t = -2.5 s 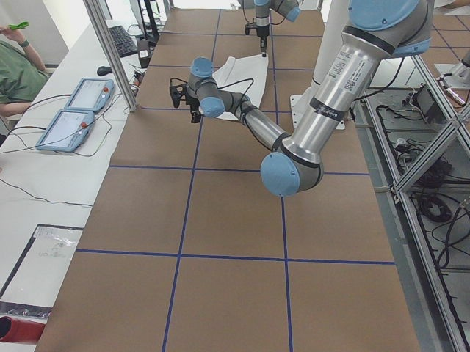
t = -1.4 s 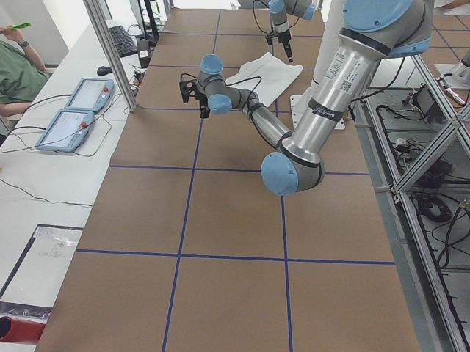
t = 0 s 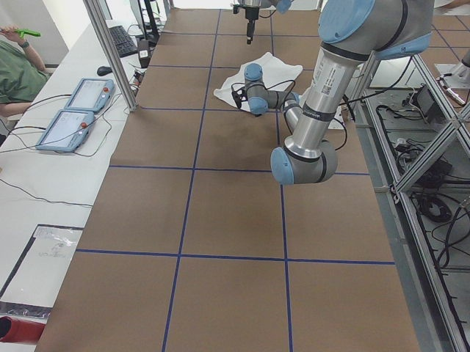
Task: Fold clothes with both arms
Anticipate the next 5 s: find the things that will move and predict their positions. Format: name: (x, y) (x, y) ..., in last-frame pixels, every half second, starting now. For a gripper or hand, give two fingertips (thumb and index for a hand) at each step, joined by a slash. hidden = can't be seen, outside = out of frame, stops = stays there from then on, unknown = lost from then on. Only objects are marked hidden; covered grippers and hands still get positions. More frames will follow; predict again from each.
white cloth: (259, 82) (259, 82) (259, 82) (257, 84) (248, 92) (240, 99) (233, 103) (226, 105) (220, 106) (216, 107) (215, 108)
green-handled tool: (26, 32) (23, 27) (20, 21) (18, 17) (19, 18) (20, 19) (21, 21) (21, 24) (21, 27) stops
robot's left gripper: (257, 116)/(251, 102) (263, 115)/(257, 103) (261, 115)/(257, 107) (258, 108)/(258, 108) (242, 111)/(242, 111) (213, 122)/(213, 121) (188, 122)/(188, 122) (177, 120)/(177, 120) (171, 120)/(170, 117) (166, 123)/(165, 108) (180, 123)/(180, 107)
robot's right gripper: (249, 45)/(251, 41) (249, 45)/(251, 41) (249, 45)/(251, 42) (249, 45)/(251, 42) (247, 47)/(249, 43) (245, 48)/(247, 45) (244, 49)/(246, 45) (244, 49)/(246, 45) (242, 51)/(244, 47) (241, 57)/(243, 52) (241, 74)/(243, 65)

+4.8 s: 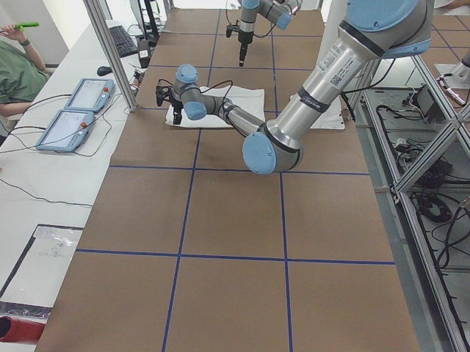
green-handled tool: (26, 26) (22, 29) (23, 29) (23, 28) (24, 28) (25, 28) (25, 26) (23, 23) (21, 21) (18, 20) (16, 18)
robot's left gripper: (174, 123)/(173, 108) (188, 120)/(188, 103) (194, 117)/(194, 100) (195, 117)/(195, 100) (196, 117)/(195, 100) (197, 117)/(197, 100) (199, 116)/(199, 100) (201, 115)/(200, 98) (208, 117)/(206, 101) (236, 123)/(231, 109) (259, 125)/(252, 112)
robot's right gripper: (241, 66)/(243, 58) (243, 85)/(243, 75) (251, 96)/(248, 85) (255, 98)/(252, 86) (257, 97)/(253, 85) (257, 95)/(253, 83) (255, 90)/(251, 78) (255, 82)/(251, 70) (250, 80)/(246, 70) (247, 74)/(245, 65) (245, 72)/(243, 64)

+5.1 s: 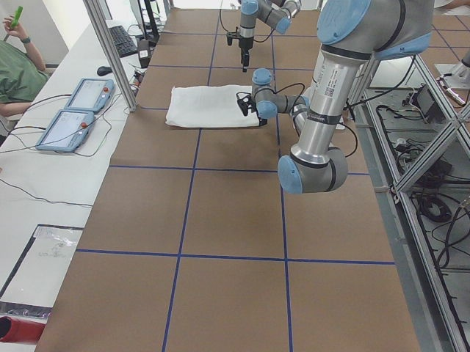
green-handled tool: (15, 18) (13, 18) (11, 18) (8, 19) (7, 20) (6, 21) (6, 21) (6, 21) (8, 21) (10, 21) (15, 24)
robot's left gripper: (260, 125)/(253, 113) (268, 126)/(261, 116) (265, 125)/(259, 116) (263, 126)/(258, 117) (263, 125)/(259, 118) (260, 121)/(259, 121) (258, 117)/(257, 116) stops
robot's right gripper: (245, 72)/(243, 64) (244, 72)/(243, 64) (244, 72)/(243, 64) (244, 73)/(243, 64) (244, 73)/(242, 64) (244, 73)/(243, 64) (248, 76)/(249, 68) (256, 84)/(260, 76) (259, 90)/(266, 81) (259, 94)/(266, 85) (259, 95)/(266, 86)

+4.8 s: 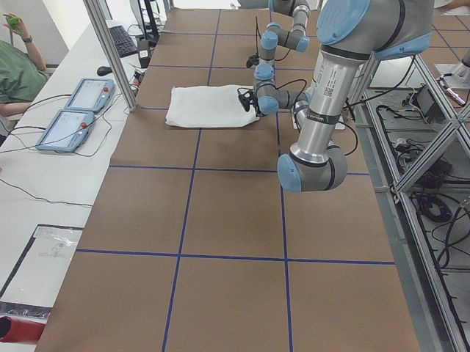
white cloth: (214, 106) (214, 106) (214, 106) (214, 106) (214, 106) (215, 106) (215, 106) (227, 110) (233, 111) (234, 113) (229, 114)
green-handled tool: (12, 21) (19, 28) (26, 35) (30, 38) (26, 34) (24, 31) (24, 31) (24, 28) (19, 30) (14, 31) (14, 30)
human hand on the left: (14, 18)/(6, 17) (19, 24)/(11, 24) (24, 30)/(17, 32) (26, 33)/(20, 36) (24, 30)/(17, 32) (22, 27)/(14, 29) (22, 27)/(14, 29) (21, 24)/(13, 27) (15, 25)/(8, 28) (10, 27)/(3, 30) (9, 28)/(1, 31)
robot's left gripper: (258, 116)/(257, 115) (258, 116)/(257, 115) (258, 116)/(257, 115) (258, 116)/(257, 115) (258, 116)/(257, 116) (258, 116)/(257, 115) (258, 116)/(257, 115) (274, 108)/(273, 108) (291, 101)/(291, 100) (266, 98)/(266, 97) (238, 103)/(238, 102)
robot's right gripper: (259, 94)/(266, 86) (259, 96)/(266, 87) (259, 96)/(266, 87) (259, 97)/(266, 88) (260, 96)/(264, 91) (262, 95)/(262, 94) (261, 93)/(261, 93) (269, 85)/(269, 85) (282, 78)/(282, 78) (258, 74)/(258, 74) (231, 77)/(231, 76)

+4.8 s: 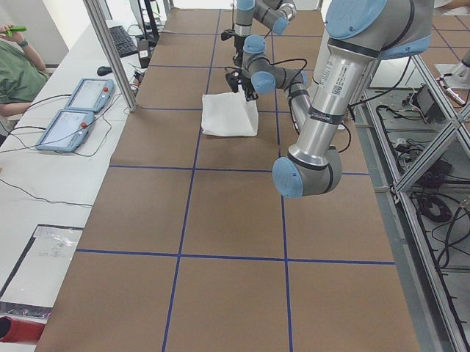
robot's left gripper: (248, 101)/(248, 100) (226, 107)/(226, 107) (215, 114)/(215, 113) (215, 119)/(210, 110) (209, 123)/(203, 109) (204, 135)/(201, 119) (203, 139)/(201, 123) (204, 137)/(202, 121) (205, 135)/(203, 119) (201, 135)/(200, 119) (178, 152)/(184, 136)
robot's right gripper: (240, 73)/(241, 73) (221, 82)/(222, 81) (216, 84)/(217, 84) (212, 85)/(218, 81) (213, 88)/(222, 81) (221, 104)/(226, 95) (220, 114)/(221, 103) (211, 113)/(211, 102) (199, 112)/(200, 101) (190, 94)/(190, 83) (189, 53)/(188, 44)

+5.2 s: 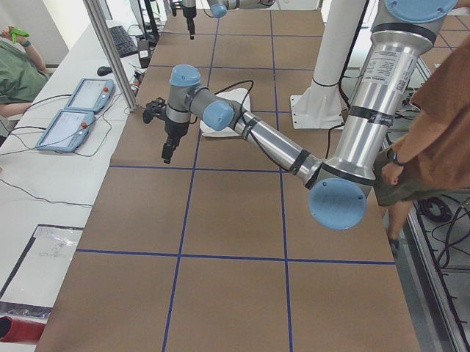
green-handled tool: (18, 33) (19, 31) (21, 28) (19, 28) (16, 27) (16, 27) (20, 28) (20, 26) (17, 23) (19, 23) (22, 25)
robot's left gripper: (165, 165)/(174, 149) (142, 214)/(161, 196) (153, 244)/(172, 223) (171, 268)/(188, 245) (180, 270)/(193, 245) (181, 267)/(192, 241) (181, 266)/(191, 241) (181, 266)/(191, 241) (181, 266)/(192, 241) (182, 265)/(191, 239) (182, 263)/(190, 237)
robot's right gripper: (194, 38)/(191, 29) (212, 12)/(208, 6) (226, 10)/(222, 3) (235, 11)/(232, 6) (240, 11)/(239, 5) (237, 6)/(237, 0) (235, 10)/(236, 4) (238, 13)/(238, 7) stops

